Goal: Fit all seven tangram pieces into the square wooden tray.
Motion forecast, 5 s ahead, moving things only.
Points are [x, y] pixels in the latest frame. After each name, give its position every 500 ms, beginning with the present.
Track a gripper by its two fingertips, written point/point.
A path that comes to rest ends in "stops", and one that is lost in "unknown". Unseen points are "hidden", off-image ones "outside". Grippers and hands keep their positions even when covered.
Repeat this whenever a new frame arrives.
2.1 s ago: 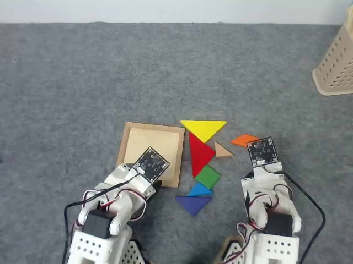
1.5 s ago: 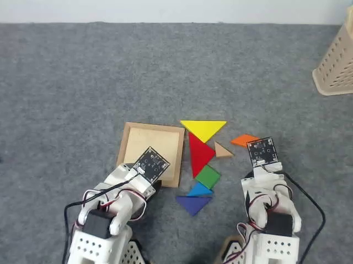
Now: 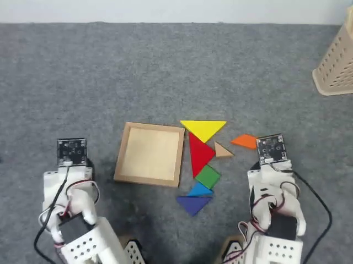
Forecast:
large red triangle: [200, 154] [200, 154] [200, 154] [200, 154] [207, 153] [211, 152] [214, 150] [213, 150] stops
green square: [208, 177] [208, 177] [208, 177] [208, 177] [213, 180] [215, 182] stops
small tan triangle: [222, 151] hidden [222, 151] [222, 151] [230, 151] [234, 152] [238, 154] stops
left gripper: [81, 162]/[85, 162] [81, 162]/[85, 162] [86, 161]/[91, 161] stops
right gripper: [261, 161]/[265, 160] [220, 136]/[225, 134] [195, 143]/[205, 137] [190, 148]/[206, 140] [198, 147]/[214, 140] [203, 147]/[217, 141] [206, 148]/[218, 143] [205, 148]/[215, 141] [204, 148]/[214, 140] [203, 145]/[213, 138] [201, 139]/[212, 131]

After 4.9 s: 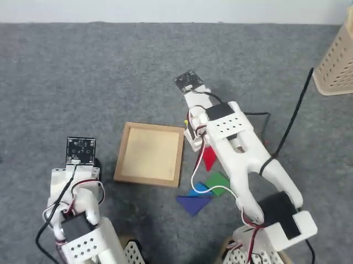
large red triangle: [211, 149] [211, 149] [211, 149] [207, 151] [205, 154] [204, 155] [203, 154] [203, 154] [202, 152] [202, 152] [201, 155]
right gripper: [201, 138]/[211, 131] [201, 141]/[213, 134] [202, 145]/[215, 136] [198, 148]/[211, 139] [197, 151]/[210, 142] [196, 152]/[209, 143] [195, 152]/[208, 143] [195, 152]/[208, 143] [194, 151]/[208, 142] [195, 150]/[207, 142] [202, 145]/[210, 140]

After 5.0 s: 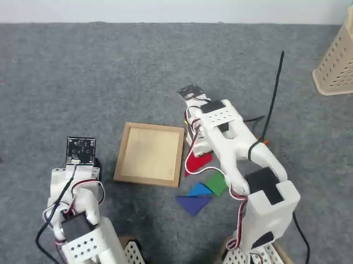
large red triangle: [201, 155] [202, 155] [205, 154] [211, 149] [212, 151] [213, 151] [211, 149] [206, 149] [206, 149] [212, 149] [201, 142]
right gripper: [202, 145]/[210, 140] [189, 146]/[206, 139] [193, 149]/[211, 142] [202, 144]/[215, 139] [202, 140]/[218, 134] [204, 145]/[218, 140] [200, 144]/[213, 139] [198, 148]/[209, 142] [199, 149]/[208, 144] [205, 144]/[211, 141] [195, 136]/[201, 132]

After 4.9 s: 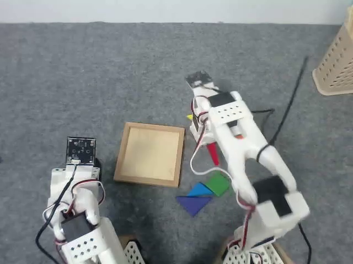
large red triangle: [211, 142] [164, 141] [160, 140] [159, 140] [159, 140] [159, 140] [149, 140] [148, 145] [167, 150] [172, 151] [172, 151]
square wooden tray: [149, 154] [149, 154] [149, 154] [149, 154] [149, 154] [149, 154] [149, 154] [156, 155] [174, 157] [178, 157] [178, 157]
right gripper: [205, 136]/[211, 133] [154, 137]/[160, 132] [150, 140]/[155, 131] [149, 117]/[156, 109] [156, 107]/[164, 101] [173, 127]/[180, 123] [174, 145]/[180, 142] [180, 144]/[186, 141] [198, 144]/[203, 143] [188, 152]/[193, 149] [172, 160]/[176, 157]

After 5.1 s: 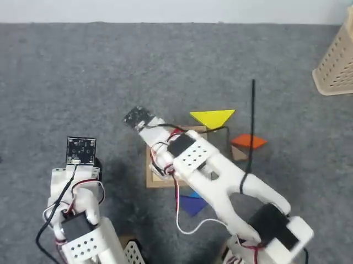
large red triangle: [172, 151] [175, 147] [178, 145] [177, 145] [172, 151] [171, 152] [174, 146] [177, 140] stops
right gripper: [168, 162]/[172, 158] [181, 152]/[185, 149] [197, 134]/[202, 131] [184, 124]/[189, 121] [165, 133]/[170, 130] [171, 146]/[175, 142] [179, 145]/[183, 142] [183, 136]/[187, 133] [191, 132]/[195, 125] [204, 131]/[207, 117] [213, 130]/[216, 111]

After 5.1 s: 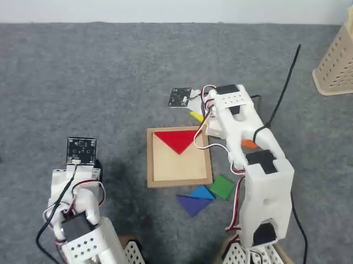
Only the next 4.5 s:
large yellow triangle: [212, 118] [213, 116] [226, 126] [227, 128] [229, 128] [230, 126] [230, 125] [231, 124] [236, 129] [238, 134]
orange parallelogram: [249, 141] [249, 141] [251, 144] [252, 145] [252, 145] [252, 145] [252, 145] [252, 145] [254, 147] [256, 151]
right gripper: [212, 129]/[216, 111] [213, 126]/[216, 111] [220, 124]/[226, 114] [220, 123]/[228, 112] [218, 136]/[228, 120] [219, 134]/[229, 118] [222, 129]/[232, 115] [222, 129]/[232, 115] [224, 130]/[233, 120] [224, 133]/[231, 122]

